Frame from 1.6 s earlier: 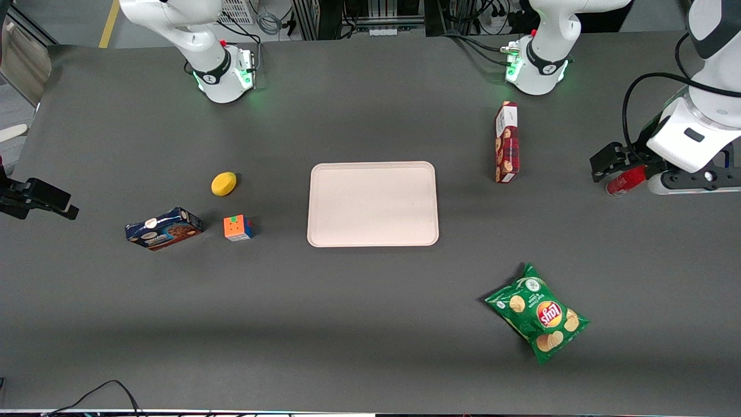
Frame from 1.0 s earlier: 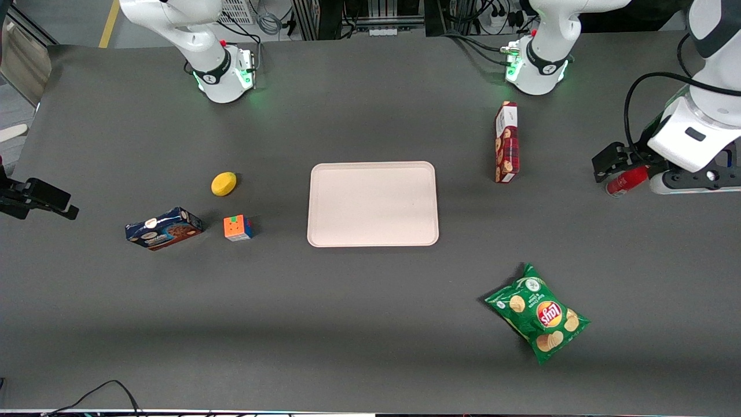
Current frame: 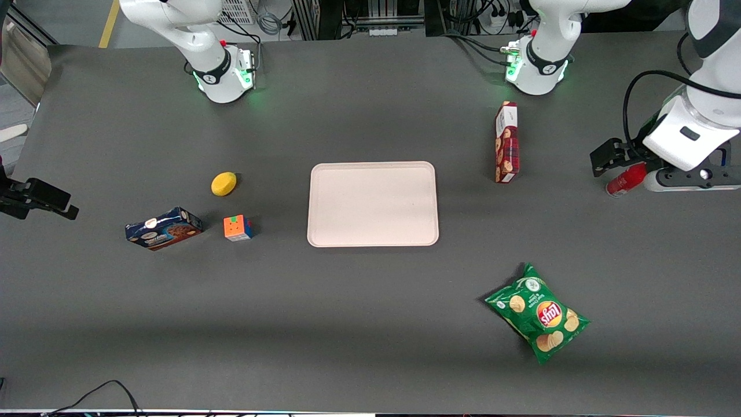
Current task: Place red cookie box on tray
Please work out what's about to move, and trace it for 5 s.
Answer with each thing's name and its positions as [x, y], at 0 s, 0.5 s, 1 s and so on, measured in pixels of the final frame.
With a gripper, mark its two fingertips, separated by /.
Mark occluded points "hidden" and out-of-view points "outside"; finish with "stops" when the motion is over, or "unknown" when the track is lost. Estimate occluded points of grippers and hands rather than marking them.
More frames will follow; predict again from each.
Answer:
gripper: [597, 172]/[645, 170] [589, 168]/[636, 167] [573, 159]/[618, 156] [570, 155]/[614, 151] [551, 152]/[589, 148] [530, 150]/[564, 147] [504, 137]/[536, 133] [496, 136]/[528, 137] [493, 144]/[523, 147] [494, 142]/[524, 144] [490, 148]/[517, 150]

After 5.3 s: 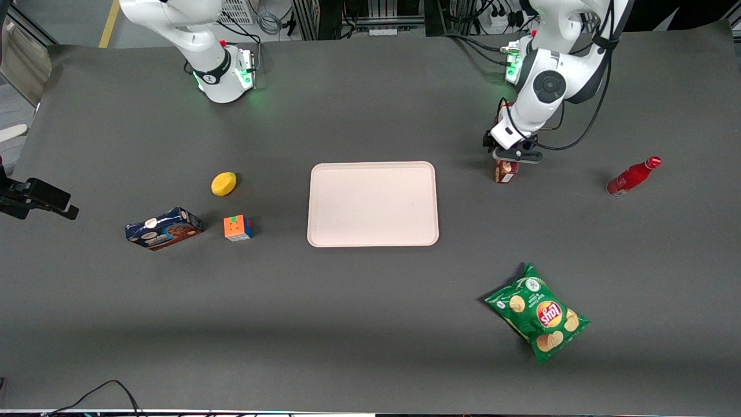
red cookie box: [506, 142] [504, 144] [508, 161] [523, 154] [505, 143] [462, 154] [442, 177] [429, 185] [423, 196] [422, 201] [423, 203]
gripper: [489, 149]/[513, 151] [496, 152]/[505, 153] [500, 170]/[509, 171] [519, 165]/[529, 166] [516, 155]/[527, 155] [447, 163]/[458, 164] [433, 190]/[442, 190] [423, 194]/[433, 193] [420, 206]/[429, 205] [417, 211]/[426, 210] [413, 213]/[430, 210]

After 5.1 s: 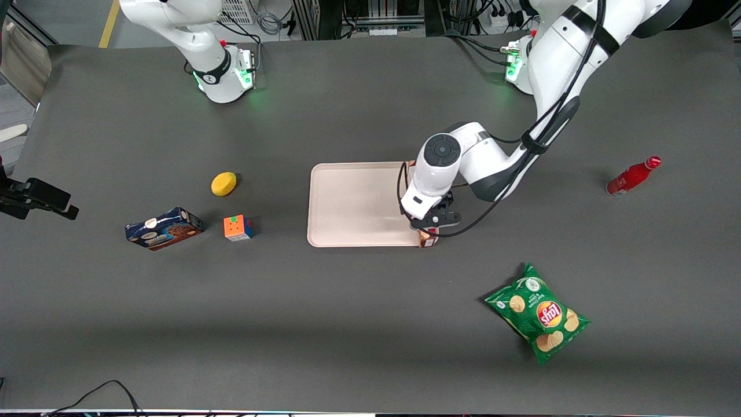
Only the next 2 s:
gripper: [410, 214]/[433, 210] [406, 215]/[436, 210] [424, 215]/[459, 212] [511, 194]/[555, 197] [584, 180]/[630, 177]

